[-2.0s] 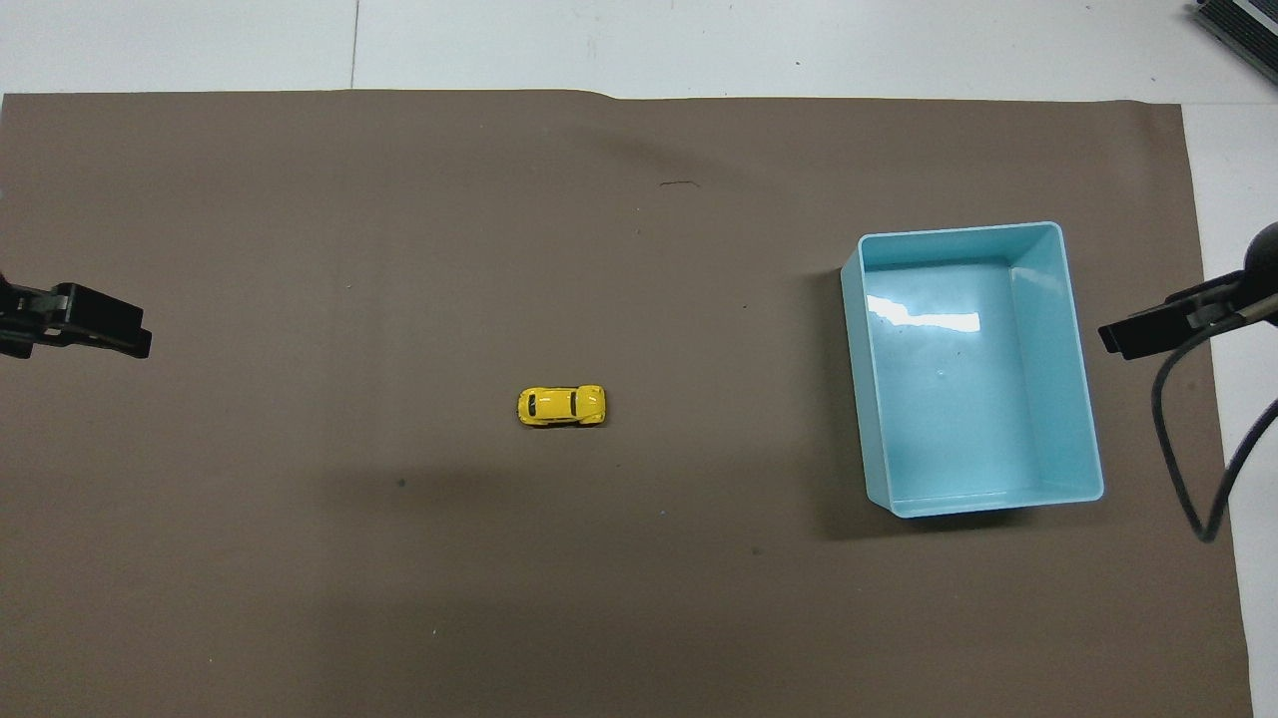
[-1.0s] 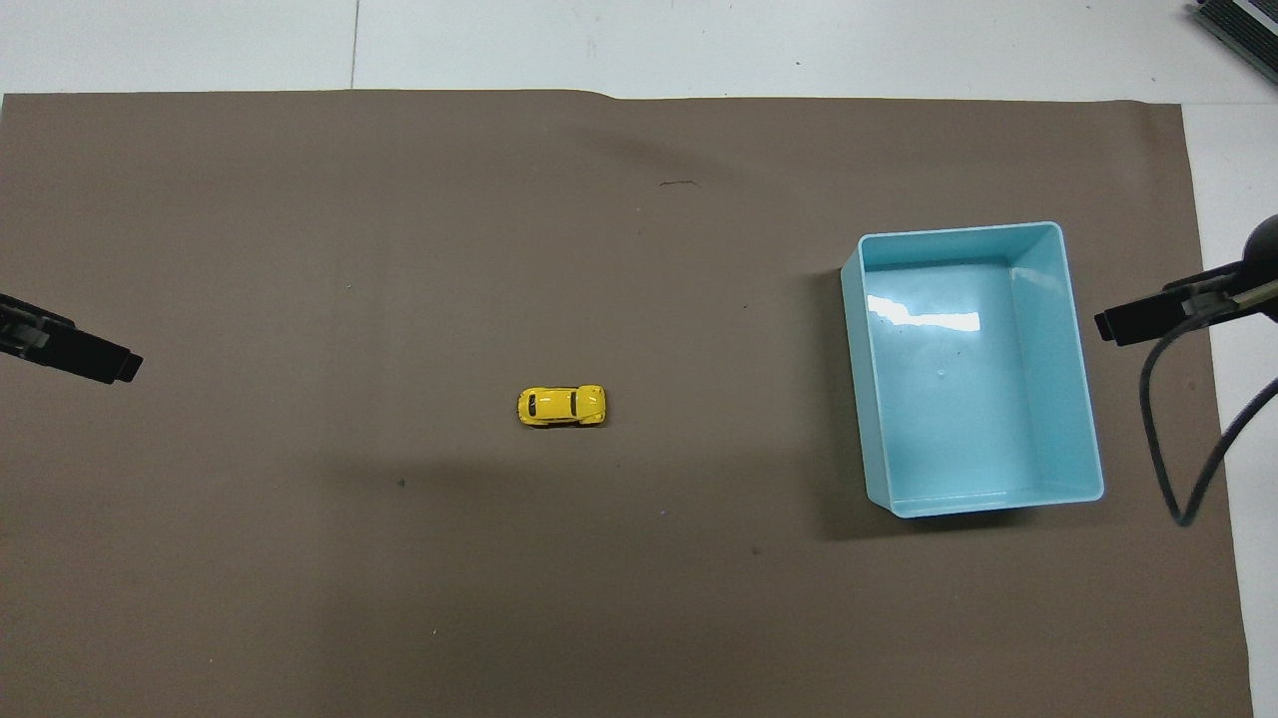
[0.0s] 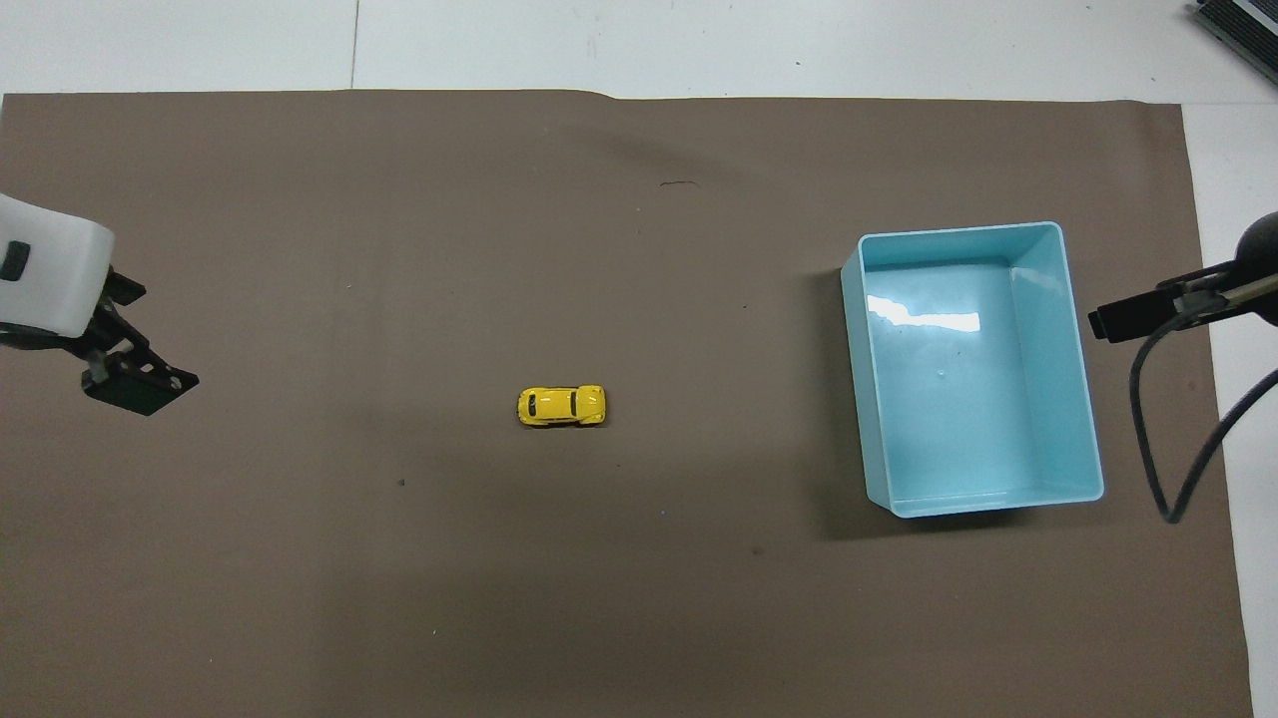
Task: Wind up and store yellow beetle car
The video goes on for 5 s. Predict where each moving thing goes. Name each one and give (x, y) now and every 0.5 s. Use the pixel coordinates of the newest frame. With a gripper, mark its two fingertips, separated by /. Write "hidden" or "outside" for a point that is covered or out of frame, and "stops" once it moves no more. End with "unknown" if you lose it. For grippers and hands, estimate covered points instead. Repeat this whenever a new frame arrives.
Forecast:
yellow beetle toy car: (561, 407) (561, 407) (561, 407) (561, 407) (561, 407) hidden hidden hidden hidden (446, 405) (421, 409)
robot's left gripper: (256, 388)/(225, 300) (399, 402)/(382, 316) (490, 403)/(480, 327) (534, 413)/(522, 342) (575, 441)/(563, 372) (578, 435)/(569, 384) (574, 423)/(568, 390) (553, 414)/(549, 382) (509, 417)/(507, 384) (452, 421)/(451, 388) (428, 421)/(428, 389)

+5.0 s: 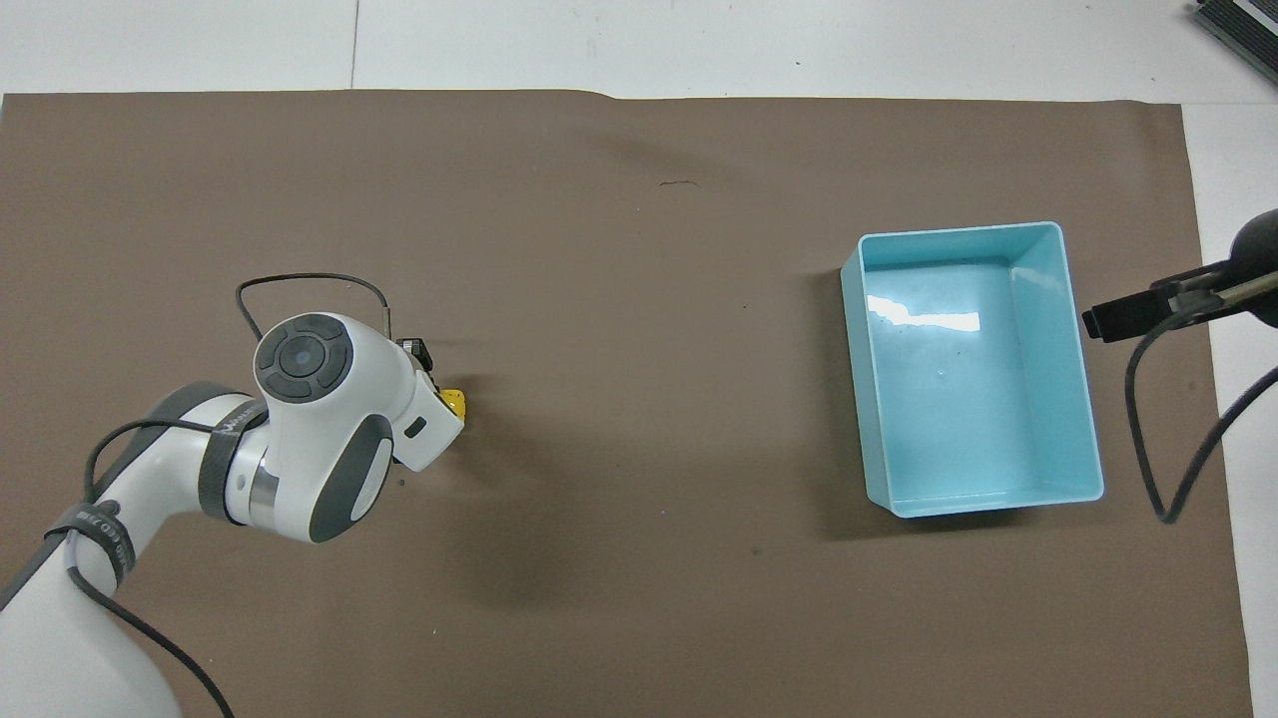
yellow beetle toy car: (423, 409) (397, 411) (480, 413) (680, 401) (761, 394) (811, 389) stops
robot's left gripper: (430, 421)/(430, 389) (401, 422)/(402, 389) (381, 434)/(387, 362) (311, 366)/(275, 299) (208, 312)/(122, 279) (187, 283)/(86, 285) (174, 296)/(71, 304) (179, 303)/(76, 312) (165, 316)/(59, 325) (163, 345)/(57, 353) (157, 344)/(51, 353)
robot's right gripper: (1200, 292)/(1097, 322) (1199, 292)/(1096, 322) (1198, 292)/(1095, 322) (1150, 292)/(1050, 328) (1045, 303)/(961, 361) (974, 324)/(922, 411) (863, 341)/(845, 431) (831, 337)/(826, 421) (814, 346)/(814, 423) (820, 342)/(818, 416) (810, 341)/(810, 410)

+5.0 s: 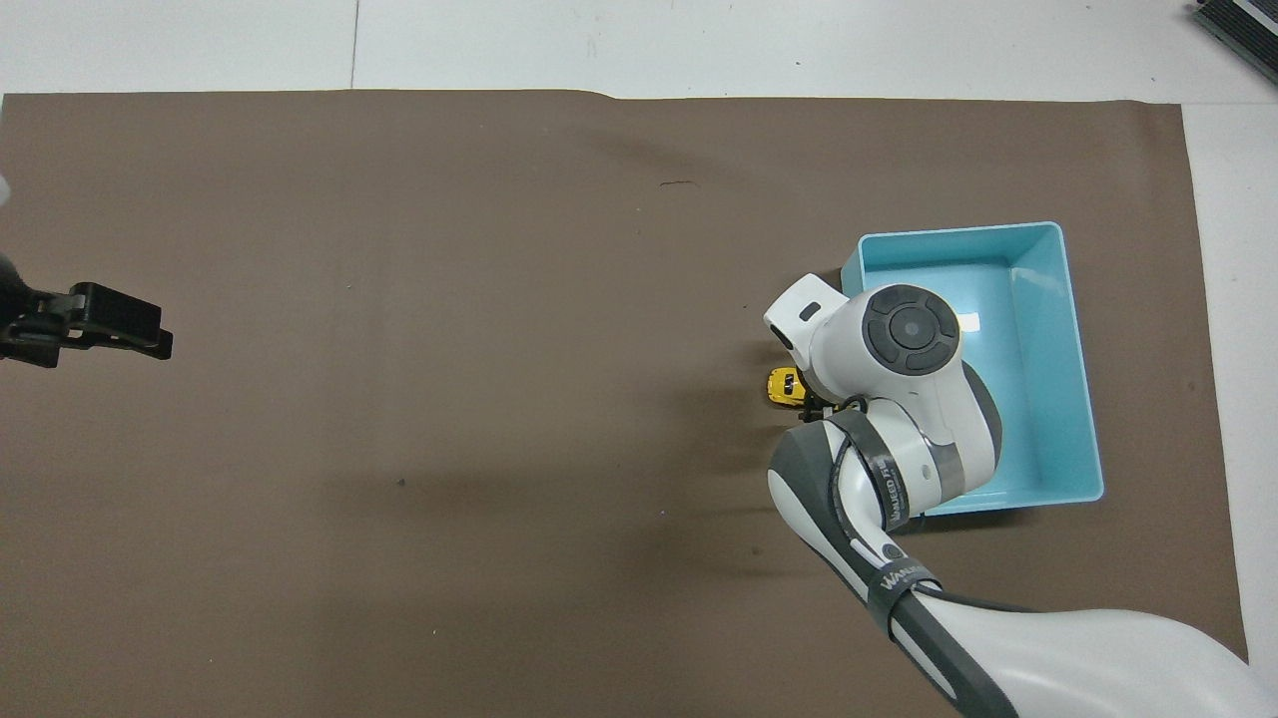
yellow beetle toy car: (811, 389) (809, 385) (807, 380) (802, 369) (804, 355) (839, 344) (922, 337) (957, 365) (947, 378) (940, 387) (940, 387)
robot's right gripper: (809, 341)/(809, 410) (813, 356)/(813, 398) (811, 362)/(812, 392) (802, 348)/(803, 379) (798, 331)/(799, 363) (839, 319)/(839, 354) (929, 311)/(935, 345) (961, 344)/(967, 376) (944, 366)/(949, 397) (941, 356)/(950, 409) (951, 318)/(957, 391)

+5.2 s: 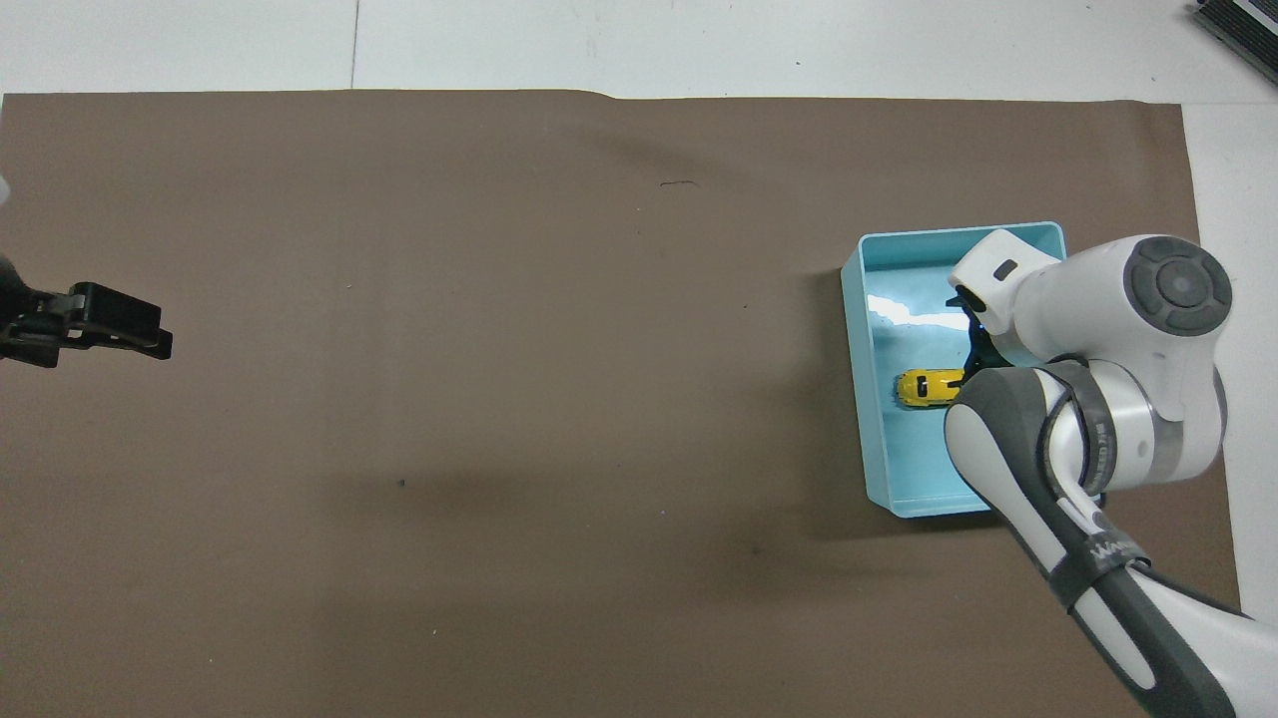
robot's right gripper: (956, 306)/(958, 380) (977, 274)/(973, 352) (1047, 248)/(1023, 329) (1130, 241)/(1061, 319) (1170, 316)/(1061, 341) (1193, 336)/(1079, 350) (1211, 327)/(1097, 338) (1213, 306)/(1100, 315) stops

